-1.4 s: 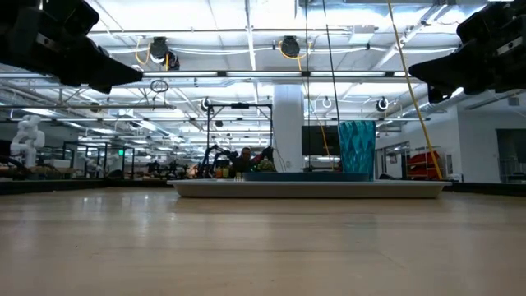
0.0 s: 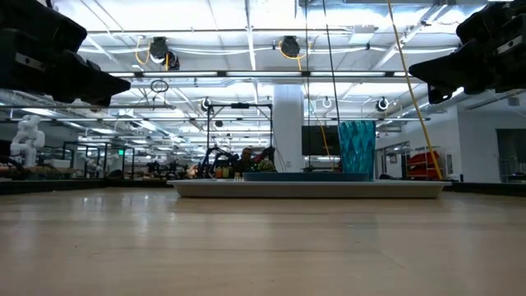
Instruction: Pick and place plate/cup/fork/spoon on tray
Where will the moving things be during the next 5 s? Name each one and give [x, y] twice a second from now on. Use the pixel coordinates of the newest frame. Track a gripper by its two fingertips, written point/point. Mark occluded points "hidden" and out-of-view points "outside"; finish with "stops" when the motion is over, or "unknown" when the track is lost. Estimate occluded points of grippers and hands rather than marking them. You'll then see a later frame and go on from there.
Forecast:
robot's left gripper: [128, 85]/[127, 84] [117, 65]/[117, 65] [112, 49]/[112, 49] [123, 59]/[123, 59] [125, 70]/[125, 70] stops

